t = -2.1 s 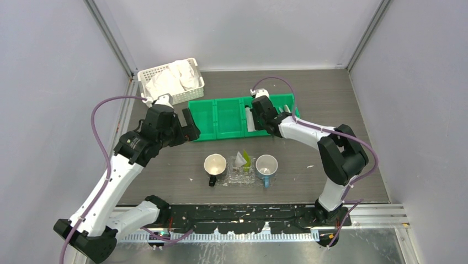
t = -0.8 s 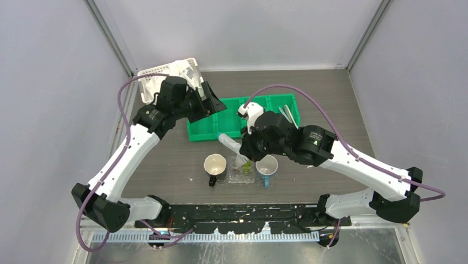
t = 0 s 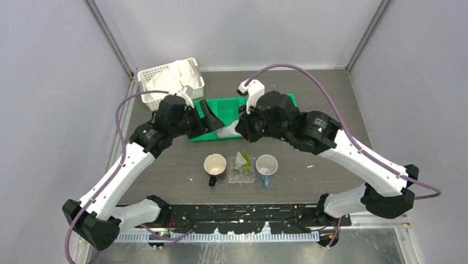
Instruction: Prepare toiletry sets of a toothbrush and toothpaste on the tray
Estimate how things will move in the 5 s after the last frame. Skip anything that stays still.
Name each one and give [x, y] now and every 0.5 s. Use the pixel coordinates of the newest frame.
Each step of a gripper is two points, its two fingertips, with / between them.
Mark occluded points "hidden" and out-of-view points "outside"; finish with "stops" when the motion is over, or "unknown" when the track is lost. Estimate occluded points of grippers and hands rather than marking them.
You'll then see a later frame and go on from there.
toothpaste tube with teal cap: [231, 131] [253, 146] hidden [253, 166] [251, 166] [249, 169] stops
robot's left gripper: [209, 130]/[224, 124] [186, 122]/[205, 116] [184, 126]/[203, 120] [183, 129]/[203, 123] [183, 130]/[202, 124] stops
robot's right gripper: [237, 127]/[238, 127] [264, 137]/[264, 136] [269, 160]/[270, 159] [260, 163]/[261, 162] [254, 163]/[255, 162] [251, 165]/[251, 165] [250, 168]/[251, 167] [248, 168]/[249, 167] [248, 169]/[250, 167] [248, 164]/[252, 160] [262, 121]/[267, 120]

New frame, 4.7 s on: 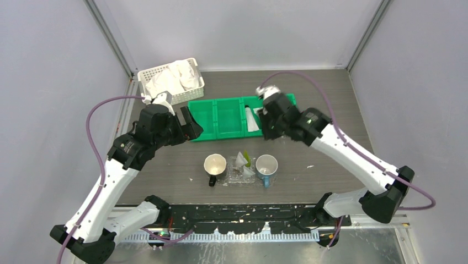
toothpaste tube with black cap: [251, 119] [251, 119] [251, 119] [251, 119] [251, 119] [250, 117] [250, 115] [250, 113] [252, 108] [252, 104] [250, 103]
pink toothbrush: hidden [278, 129] [278, 129] hidden hidden hidden hidden hidden [276, 123] [276, 121] [275, 118]
robot's right gripper: [263, 132]/[269, 130] [252, 129]/[258, 130] [250, 124]/[255, 126] [256, 129]/[261, 132] [255, 128]/[260, 131] [253, 128]/[257, 131] [253, 127]/[256, 129] [255, 122]/[256, 122] [256, 109]/[256, 109] [255, 103]/[255, 103] [255, 103]/[256, 104]

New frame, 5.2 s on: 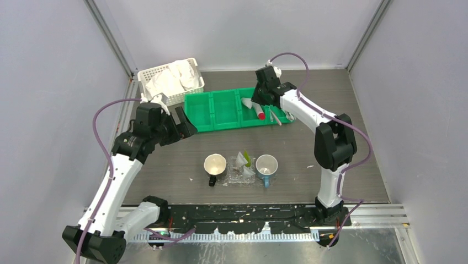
toothpaste tube with black cap: [249, 102] [248, 100] [252, 96] [257, 97] [249, 131] [242, 156] [241, 164] [240, 168] stops
robot's left gripper: [177, 136]/[196, 129] [176, 136]/[194, 129] [176, 137]/[194, 129] [174, 140]/[194, 132] [171, 144]/[191, 136] [171, 146]/[191, 138] stops
robot's right gripper: [252, 100]/[254, 101] [251, 97]/[251, 97] [253, 91]/[253, 91] [266, 85]/[267, 85] [255, 126]/[255, 126] [244, 150]/[244, 150] [242, 154]/[242, 154] [242, 160]/[242, 160] [236, 162]/[237, 162] [236, 161]/[236, 161] [235, 158]/[235, 158]

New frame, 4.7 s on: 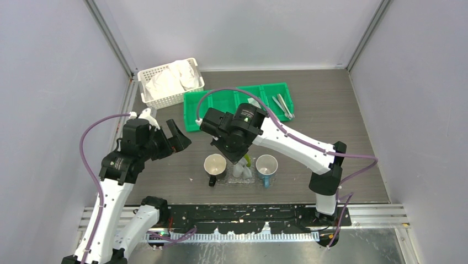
robot's right gripper: [235, 160]/[236, 160] [235, 158]/[235, 158] [234, 159]/[234, 159] [233, 160]/[233, 160] [234, 161]/[234, 161] [235, 163]/[235, 163] [234, 164]/[234, 164] [235, 163]/[235, 163] [232, 162]/[236, 159] [253, 136]/[257, 134] [278, 114]/[284, 115]

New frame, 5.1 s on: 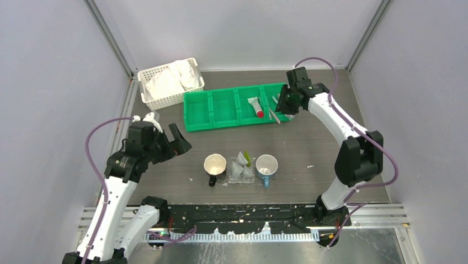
pink toothbrush: [274, 115] [274, 115] [274, 115] [274, 113] [272, 108] [249, 118] [211, 145] [208, 152] [211, 154] [210, 156] [210, 158]
robot's left gripper: [170, 153]/[190, 145] [172, 155]/[192, 147] [172, 153]/[192, 146] [173, 153]/[193, 145] [173, 153]/[193, 145] [180, 148]/[198, 140] [189, 140]/[203, 131] [187, 145]/[201, 136] stops
robot's right gripper: [276, 111]/[281, 113] [279, 108]/[284, 111] [273, 115]/[279, 118] [273, 116]/[274, 117] [275, 107]/[277, 107] [250, 130]/[252, 129] [208, 158]/[210, 157] [206, 156]/[208, 155] [210, 156]/[212, 154] [210, 159]/[214, 156] [210, 156]/[217, 151]

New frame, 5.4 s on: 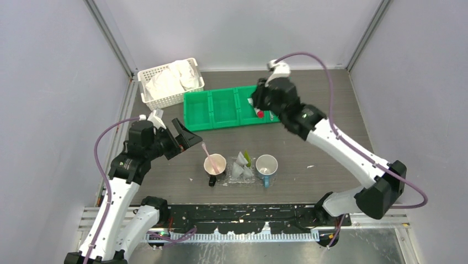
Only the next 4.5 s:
white toothbrush: hidden [284, 105] [284, 105] [284, 105] [284, 105] [284, 105] [284, 106] [284, 107] [282, 124] [291, 151]
robot's right gripper: [250, 97]/[256, 97] [268, 116]/[274, 117] [272, 110]/[278, 111] [273, 102]/[278, 103] [276, 102]/[281, 102] [279, 101]/[283, 101] [279, 103]/[281, 104] [281, 97]/[283, 97] [279, 100]/[281, 100] [285, 151]/[288, 150]

